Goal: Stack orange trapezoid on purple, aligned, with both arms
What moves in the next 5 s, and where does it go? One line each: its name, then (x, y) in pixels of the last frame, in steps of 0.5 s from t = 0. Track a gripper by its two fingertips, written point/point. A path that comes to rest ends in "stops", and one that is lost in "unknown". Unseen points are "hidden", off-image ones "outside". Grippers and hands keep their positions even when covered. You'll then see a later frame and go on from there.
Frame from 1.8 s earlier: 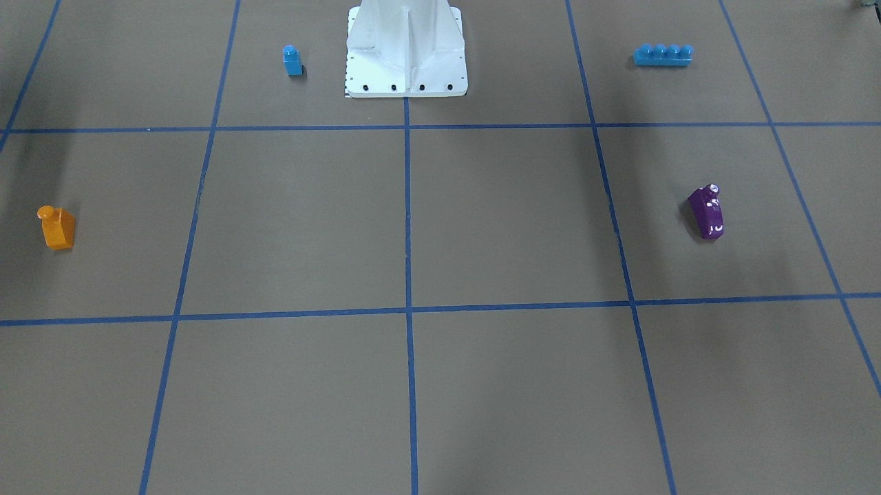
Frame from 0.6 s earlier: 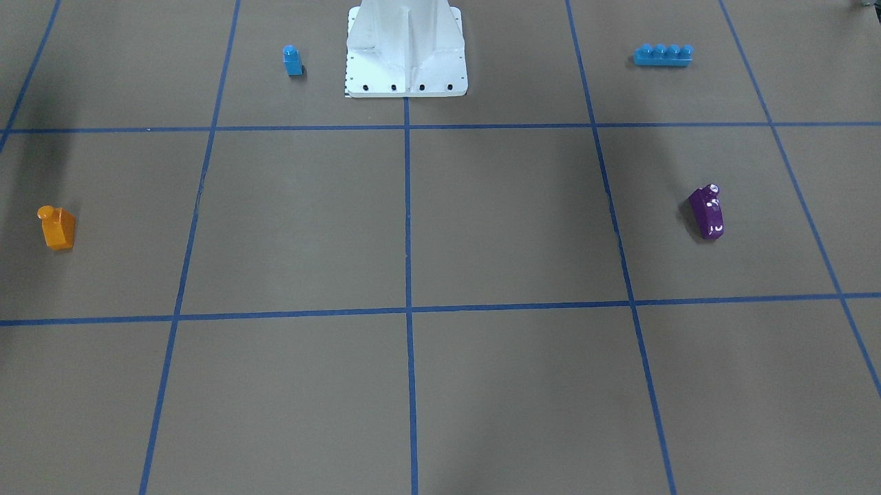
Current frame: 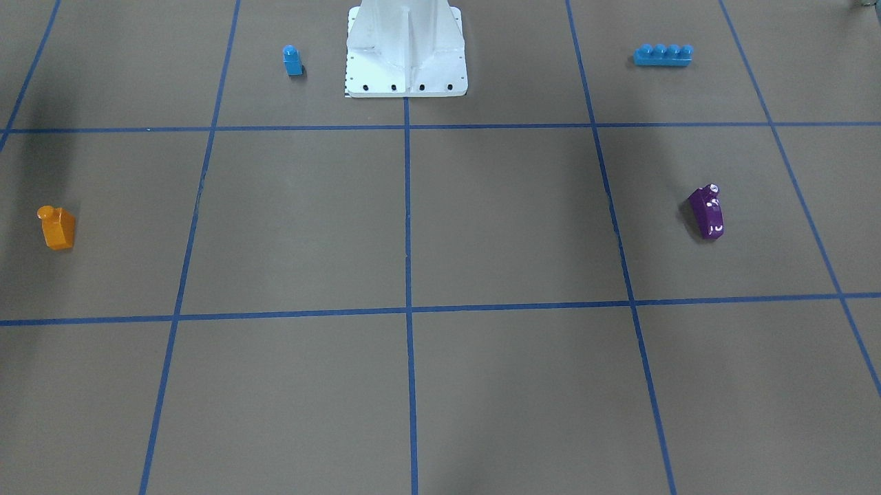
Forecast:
purple trapezoid block: (706, 213) (706, 213) (706, 213) (707, 213) (707, 213) (703, 214) (697, 216) (612, 214) (521, 212) (451, 210) (411, 209)
robot's left gripper: outside/(856, 177) (806, 200)/(759, 197) (752, 197)/(708, 198) (738, 202)/(707, 203) (721, 205)/(699, 205) (717, 207)/(697, 207) (699, 213)/(682, 212) (611, 228)/(593, 226) (484, 199)/(466, 198) (420, 197)/(403, 197) (420, 201)/(403, 202)

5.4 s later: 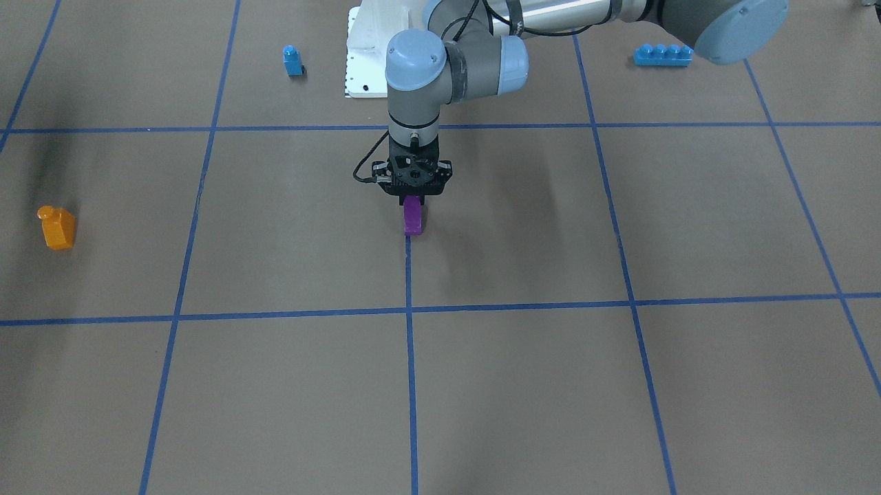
robot's left gripper: (421, 203)/(404, 203) (421, 203)/(404, 203) (421, 203)/(404, 203) (421, 204)/(404, 203) (431, 202)/(388, 199) (468, 192)/(420, 181) (631, 175)/(578, 154) (756, 176)/(699, 150) (765, 175)/(707, 149) stops
robot's right gripper: outside outside outside outside outside outside (36, 201)/outside (44, 208)/outside (56, 215)/(3, 225) (65, 218)/(24, 226) (65, 221)/(41, 226)

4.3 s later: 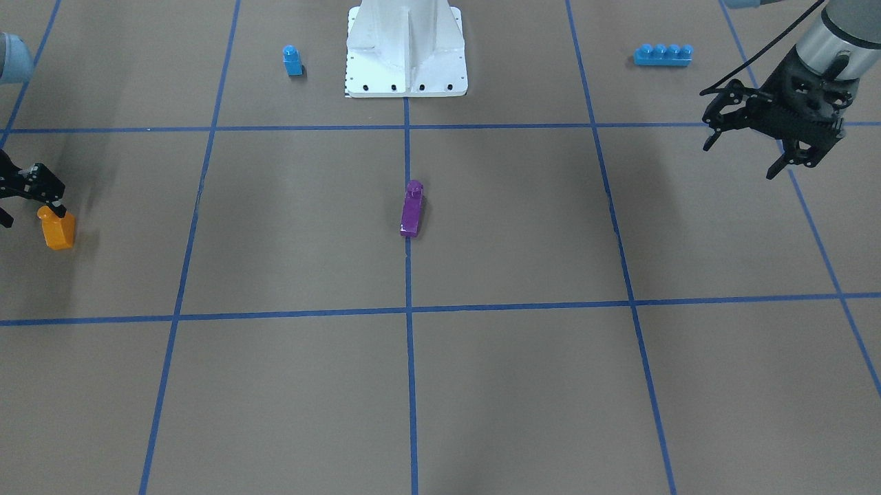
orange trapezoid block: (56, 228) (59, 228) (62, 228) (92, 224) (161, 214) (251, 198) (342, 183) (399, 175) (403, 181) (406, 186) (407, 189)
robot's left gripper: (766, 175)/(707, 149) (766, 176)/(707, 150) (768, 176)/(709, 151) (822, 173)/(760, 156) outside/(864, 148) outside stops
robot's right gripper: (62, 217)/(14, 226) (64, 220)/(37, 226) (68, 221)/(49, 225) (95, 218)/(75, 222) (196, 202)/(175, 204) (340, 164)/(321, 164) (402, 165)/(383, 163) (414, 172)/(396, 169) (416, 179)/(398, 176) stops

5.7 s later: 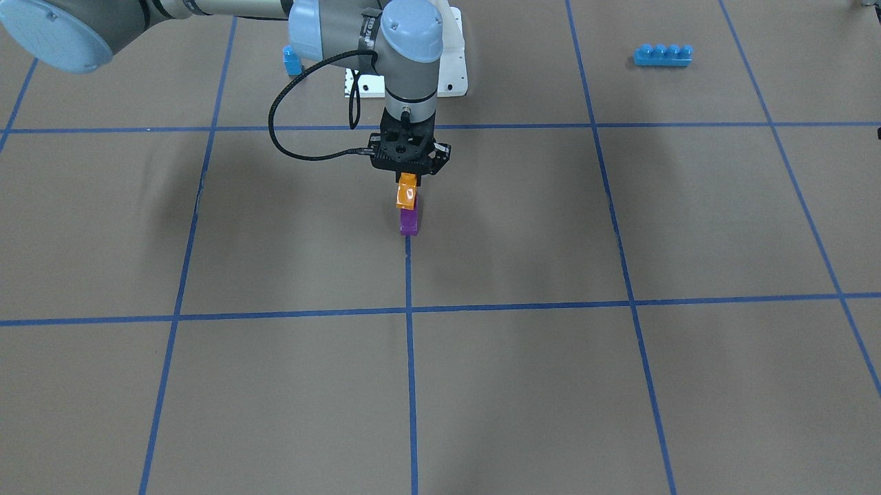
robot's right gripper: (416, 185)/(399, 182) (418, 187)/(401, 184) (421, 188)/(404, 186) (431, 185)/(397, 184) (437, 177)/(389, 177) (340, 185)/(281, 189) (113, 202)/(42, 215) outside outside outside outside

